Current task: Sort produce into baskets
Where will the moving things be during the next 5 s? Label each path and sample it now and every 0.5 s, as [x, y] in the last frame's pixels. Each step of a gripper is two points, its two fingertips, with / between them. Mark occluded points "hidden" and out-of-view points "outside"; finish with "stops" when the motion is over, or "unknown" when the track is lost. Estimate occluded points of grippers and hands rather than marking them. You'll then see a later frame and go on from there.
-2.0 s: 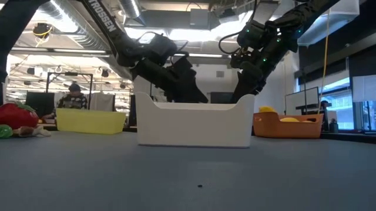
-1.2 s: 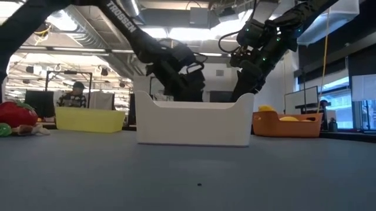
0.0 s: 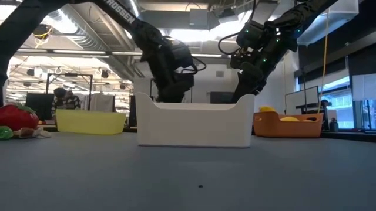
red apple: hidden hidden hidden hidden hidden [179, 106] [147, 94] [127, 100] [110, 109] [100, 120] [98, 122]
robot's left gripper: [180, 121]/[182, 121] [178, 120]/[180, 120] [189, 108]/[192, 110] [189, 124]/[194, 125] [191, 125]/[195, 125] [179, 106]/[183, 105] [146, 93]/[151, 94] [112, 99]/[120, 103] [112, 104]/[121, 109] [107, 90]/[115, 94] [93, 69]/[102, 68]

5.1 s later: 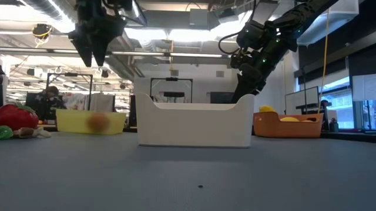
robot's left gripper: [90, 67]/[101, 66] [69, 74]/[80, 73] [33, 91]/[44, 96] [25, 102]/[33, 112] [16, 106]/[19, 116] [16, 110]/[17, 115] [18, 110]/[17, 113] [19, 111]/[18, 111] [35, 107]/[35, 107] [34, 105]/[34, 108] [28, 104]/[29, 114]

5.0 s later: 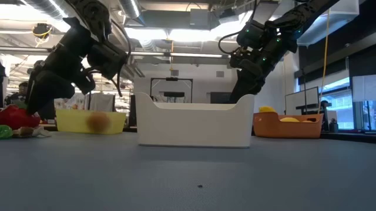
red plush tomato: [18, 118] [17, 119] [18, 118] [32, 114] [72, 95] [80, 98] [81, 109] [76, 121] stops
robot's left gripper: [28, 104]/[29, 114] [22, 111]/[23, 121] [20, 115]/[19, 121] [37, 106]/[36, 112] [72, 89]/[77, 92] [84, 89]/[93, 92] [80, 90]/[92, 94] [92, 89]/[100, 88] [91, 84]/[91, 81] [94, 80]/[94, 73] [37, 87]/[29, 78]

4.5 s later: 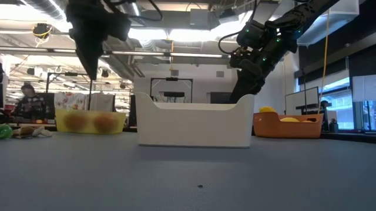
yellow bell pepper: hidden hidden hidden hidden hidden hidden [6, 109] [40, 97] [112, 71] [173, 50] [190, 52]
robot's left gripper: [94, 80]/[94, 73] [37, 87]/[29, 78] outside outside outside outside outside [37, 96]/[25, 99] [110, 73]/[111, 72] [171, 51]/[173, 47] [187, 54]/[190, 49]
robot's right gripper: [230, 100]/[234, 104] [232, 101]/[236, 105] [231, 100]/[235, 105] [231, 100]/[235, 105] [231, 100]/[235, 105] [231, 100]/[235, 104] [232, 101]/[236, 105] [231, 100]/[235, 104] [228, 98]/[232, 102] [218, 85]/[220, 92] [198, 56]/[199, 64]

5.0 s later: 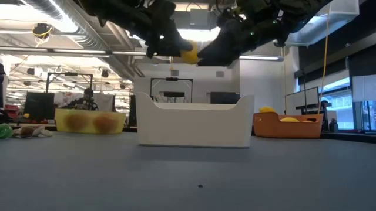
yellow bell pepper: [190, 52] [194, 51] [199, 50] [214, 54] [247, 68] [275, 82] [286, 100] [284, 111] [285, 113] stops
robot's left gripper: [187, 54]/[190, 49] [194, 51]/[198, 45] [193, 53]/[198, 45] [186, 54]/[193, 44] [184, 58]/[191, 50] [182, 61]/[189, 53] stops
robot's right gripper: [198, 56]/[199, 64] [195, 50]/[196, 57] [195, 55]/[196, 59] [209, 58]/[211, 61] [239, 71]/[242, 71] [275, 87]/[280, 86] [285, 106]/[292, 105] [284, 115]/[291, 113] [282, 108]/[292, 105] [283, 87]/[290, 89] [294, 77]/[294, 82]

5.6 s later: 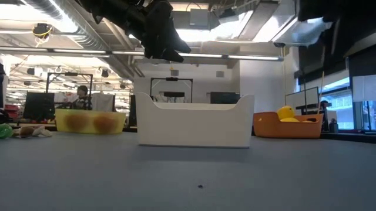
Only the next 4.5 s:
yellow lemon: hidden hidden hidden hidden hidden hidden hidden [349, 65] [320, 76] [303, 82]
robot's left gripper: [183, 59]/[189, 51] [183, 59]/[189, 51] [183, 59]/[189, 51] [183, 59]/[189, 51] [183, 59]/[189, 51] [183, 59]/[189, 51] [183, 60]/[189, 51] [179, 66]/[185, 58] stops
robot's right gripper: [335, 57]/[326, 71] [371, 38]/[359, 60] outside outside outside outside outside [338, 68]/[340, 69] [310, 79]/[317, 75] [296, 92]/[305, 89]

